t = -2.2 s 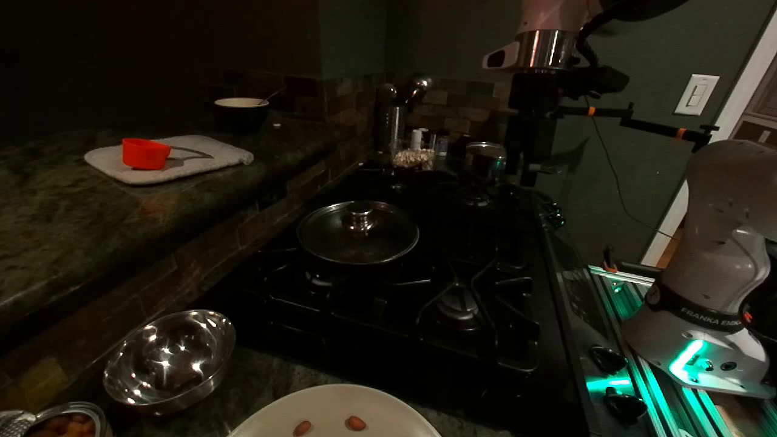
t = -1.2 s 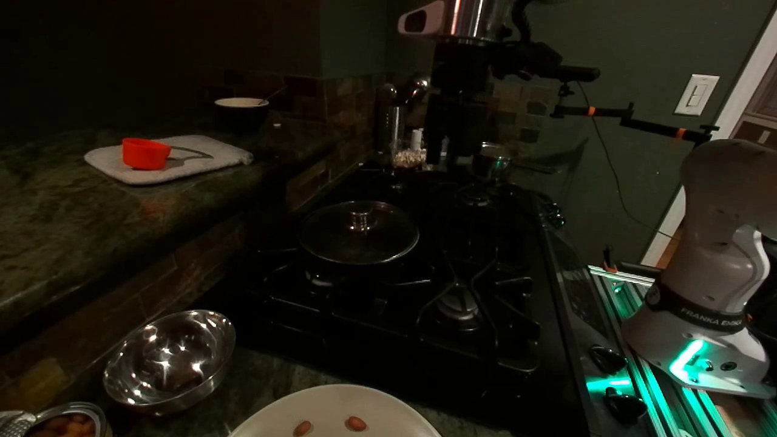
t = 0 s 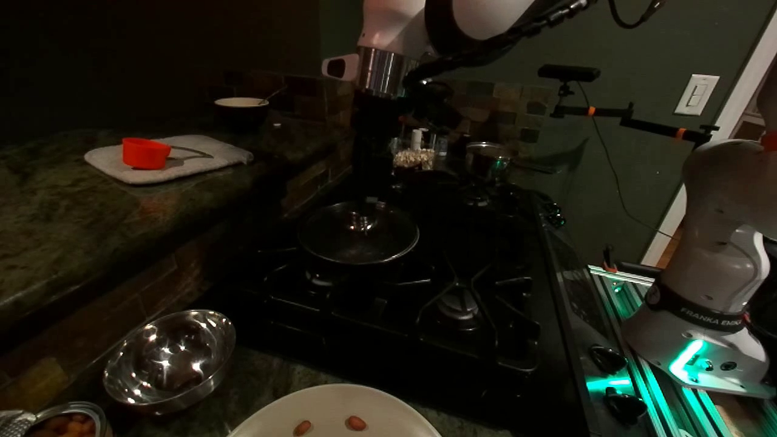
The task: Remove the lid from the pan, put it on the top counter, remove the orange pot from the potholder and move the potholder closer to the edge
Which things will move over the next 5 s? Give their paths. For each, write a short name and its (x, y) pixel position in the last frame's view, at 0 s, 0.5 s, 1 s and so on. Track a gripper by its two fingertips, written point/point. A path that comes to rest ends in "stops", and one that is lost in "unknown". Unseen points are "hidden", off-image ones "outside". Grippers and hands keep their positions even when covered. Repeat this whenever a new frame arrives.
glass pan lid: (358, 231) (359, 232) (356, 207) (343, 182) (327, 165) (310, 148) (295, 139) (279, 137) (275, 135) stops
robot gripper: (368, 220)/(368, 203) (362, 224)/(362, 213) (358, 195)/(358, 186) (345, 166)/(347, 159) (328, 150)/(329, 143) (311, 134)/(312, 127) (296, 128)/(297, 120) (279, 127)/(281, 120) (275, 125)/(277, 118) (253, 118)/(255, 106) (215, 85)/(208, 80)

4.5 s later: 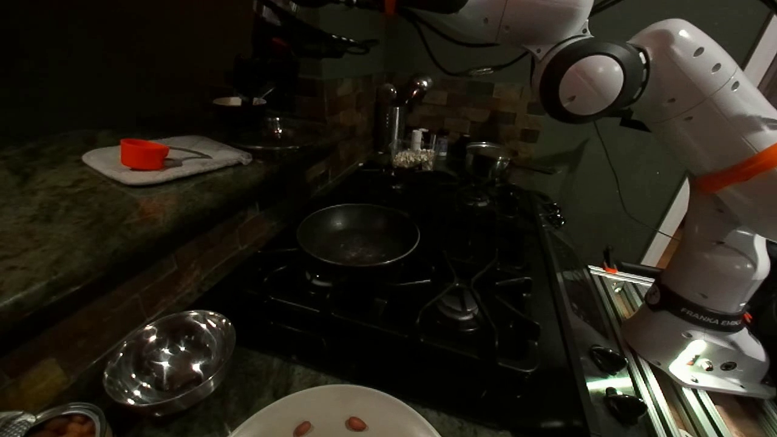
small orange pot with metal handle: (148, 153) (148, 153) (148, 153) (148, 153) (148, 153) (148, 153) (148, 153) (148, 153) (145, 153) (113, 159) (63, 168)
robot gripper: (256, 120)/(259, 108) (216, 86)/(208, 80) (208, 72)/(202, 68) (206, 77)/(199, 74) (211, 112)/(193, 104) (203, 148)/(183, 134) (194, 151)/(174, 136) (189, 155)/(172, 142) (179, 157)/(171, 148) (151, 162)/(145, 154) (110, 169)/(102, 159)

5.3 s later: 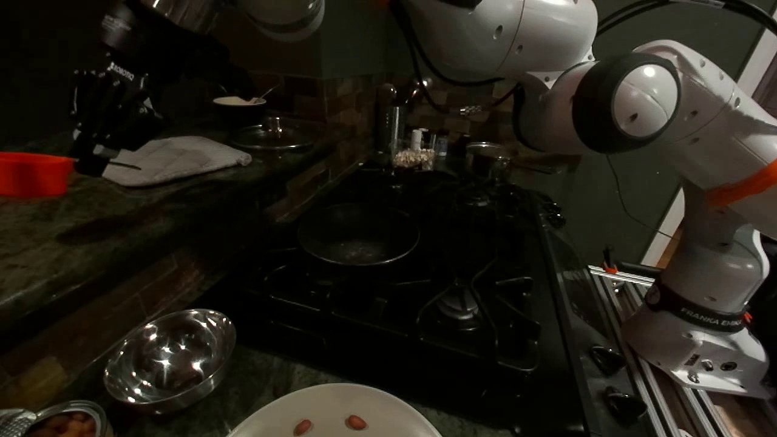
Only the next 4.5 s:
small orange pot with metal handle: (36, 174) (40, 219) stops
gray quilted potholder: (165, 159) (165, 159) (165, 159) (164, 160) (163, 161) (164, 162) (179, 166) (193, 169) stops
robot gripper: (89, 172)/(79, 161) (86, 202)/(75, 193) (103, 200)/(70, 174) (123, 189)/(106, 164) (144, 177)/(147, 156) (163, 167)/(184, 150) (177, 166)/(199, 153) (190, 163)/(213, 154) (204, 127)/(225, 123) (219, 92)/(237, 92)

